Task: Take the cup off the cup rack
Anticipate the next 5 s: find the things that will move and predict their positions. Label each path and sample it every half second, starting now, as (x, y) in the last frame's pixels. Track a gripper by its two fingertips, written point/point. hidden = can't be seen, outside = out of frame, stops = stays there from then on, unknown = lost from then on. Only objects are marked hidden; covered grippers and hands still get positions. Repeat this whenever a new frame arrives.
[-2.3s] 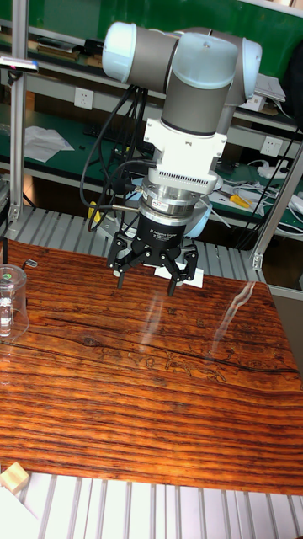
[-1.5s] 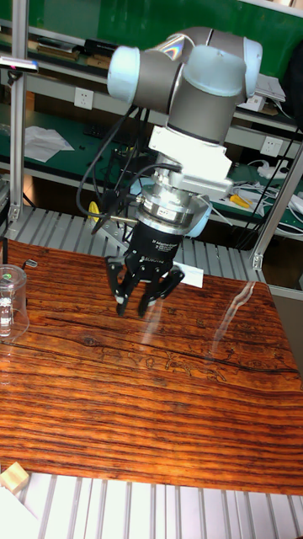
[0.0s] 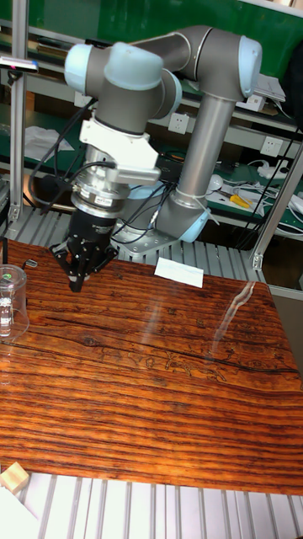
black two-finger gripper: (74, 291)/(78, 291) (73, 288)/(76, 287) (71, 285)/(75, 285) (69, 283)/(73, 283) (66, 282)/(69, 281) (59, 282)/(63, 281) (51, 286)/(54, 285) (38, 295)/(42, 294) (34, 302)/(38, 301) (41, 305)/(44, 304) (50, 307)/(53, 306)

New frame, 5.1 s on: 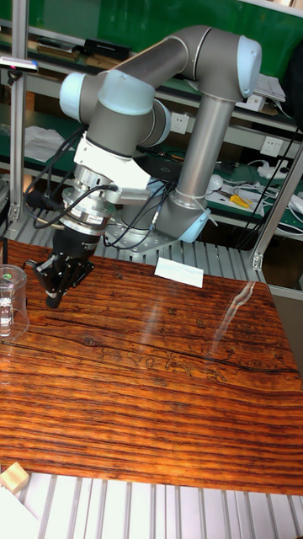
black two-finger gripper: (52, 308)/(55, 306) (45, 308)/(68, 302) (41, 306)/(69, 299) (40, 300)/(50, 297) (32, 301)/(35, 300) (20, 307)/(23, 305) (15, 312)/(18, 311) (11, 316)/(20, 313) (4, 319)/(28, 312) (0, 321)/(32, 311) (0, 322)/(29, 312)

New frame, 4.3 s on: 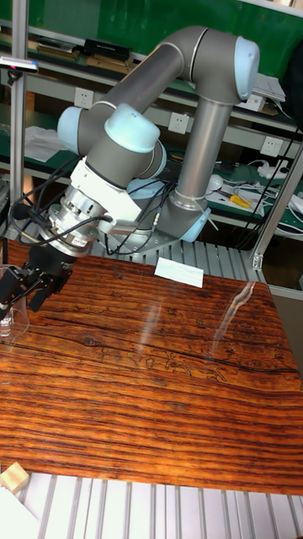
black two-finger gripper: (0, 321)/(33, 311) (0, 322)/(30, 311) (0, 323)/(27, 312) (0, 324)/(23, 313) (0, 326)/(20, 315) (0, 328)/(17, 318) (0, 330)/(15, 320) (0, 329)/(12, 321) (0, 328)/(8, 322) (0, 326)/(5, 323) (0, 326)/(5, 322)

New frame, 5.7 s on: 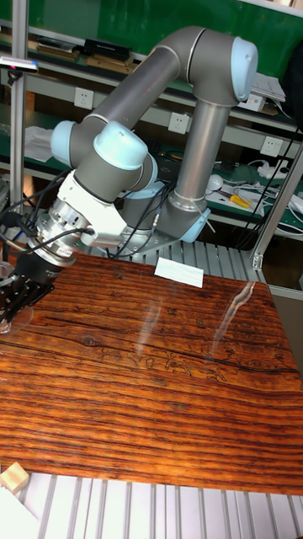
clear plastic cup with handle: (9, 299) (10, 297) (10, 294) (9, 293) (7, 292) (8, 294) (8, 296) (10, 301) (12, 304) (13, 306) (14, 308)
black two-finger gripper: (0, 325)/(5, 322) (0, 323)/(5, 319) (0, 321)/(6, 317) (0, 316)/(2, 313) (0, 314)/(0, 311) (0, 316)/(1, 313) (0, 320)/(3, 316) (0, 325)/(6, 322) (2, 330)/(13, 326) (5, 334)/(21, 329) (8, 337)/(29, 333)

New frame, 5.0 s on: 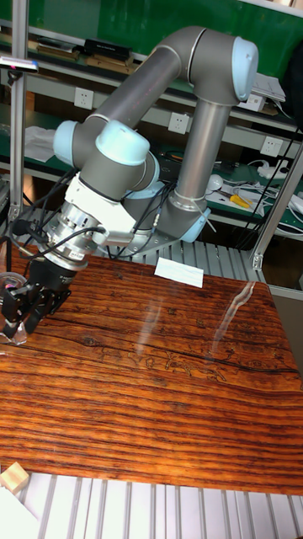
clear plastic cup with handle: (14, 308) (15, 307) (15, 307) (16, 306) (15, 304) (16, 302) (17, 299) (17, 296) (17, 293) (17, 283) (15, 269)
black two-finger gripper: (8, 337)/(29, 333) (13, 335)/(34, 330) (19, 333)/(39, 327) (25, 331)/(44, 324) (23, 326)/(40, 320) (22, 323)/(37, 318) (24, 322)/(35, 317) (24, 320)/(35, 316) (25, 317)/(36, 312) (23, 307)/(34, 302) (20, 292)/(32, 288)

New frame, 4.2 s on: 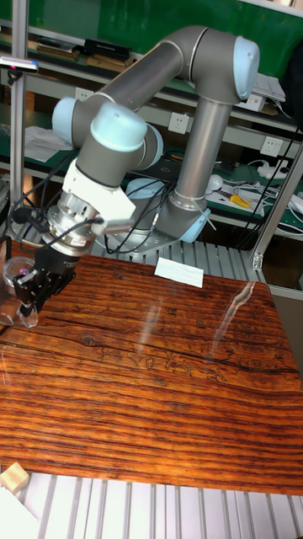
clear plastic cup with handle: (18, 292) (16, 278) (16, 269) (18, 267) (20, 265) (20, 260) (23, 264) (25, 267) (26, 269) (25, 270) (27, 274)
black two-finger gripper: (25, 316)/(36, 311) (22, 301)/(33, 297) (21, 291)/(33, 288) (26, 290)/(37, 286) (28, 288)/(39, 284) (28, 283)/(40, 280) (33, 286)/(43, 282) (37, 289)/(47, 285) (39, 291)/(49, 287) (37, 292)/(48, 288) (39, 294)/(50, 291)

